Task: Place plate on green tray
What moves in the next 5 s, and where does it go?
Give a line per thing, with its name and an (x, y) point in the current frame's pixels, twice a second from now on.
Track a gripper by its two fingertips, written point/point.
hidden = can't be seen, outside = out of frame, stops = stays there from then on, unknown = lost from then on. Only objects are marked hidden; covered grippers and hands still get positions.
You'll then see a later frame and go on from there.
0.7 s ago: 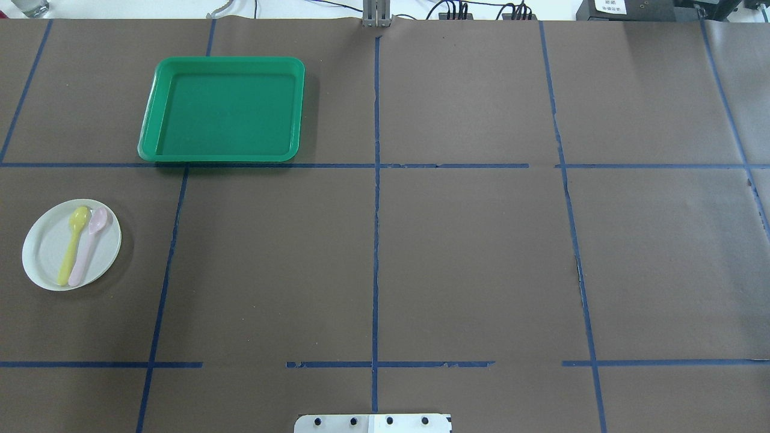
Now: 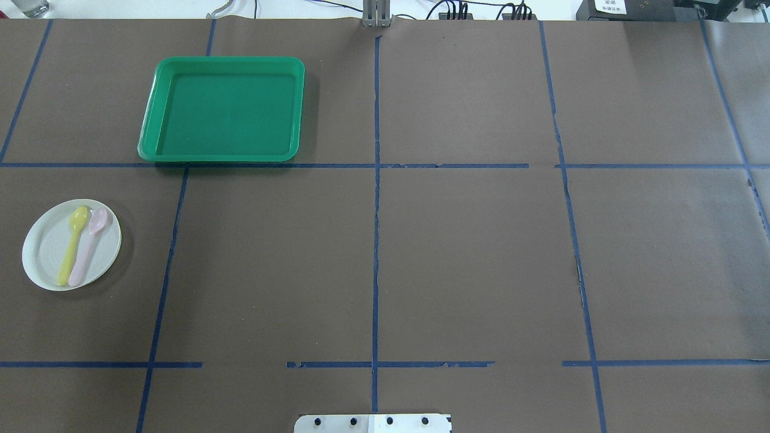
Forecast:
white round plate: (72, 244) (72, 244) (72, 244) (72, 244) (72, 244) (73, 244) (98, 235) (164, 175) (202, 114) (214, 92) (225, 100)
yellow plastic spoon: (73, 242) (73, 242) (73, 242) (73, 242) (73, 242) (74, 242) (101, 233) (168, 174) (204, 114) (215, 91) (226, 101)
pink plastic spoon: (89, 244) (89, 244) (89, 244) (89, 244) (89, 244) (91, 243) (117, 235) (183, 172) (217, 107) (225, 83) (235, 91)
black robot gripper: outside outside outside (34, 239)/(1, 248) (47, 242)/(11, 249) (40, 246)/(25, 249) (57, 238)/(52, 240) (124, 188)/(120, 191) (171, 137)/(168, 141) (191, 117)/(182, 129) (202, 120)/(185, 144)

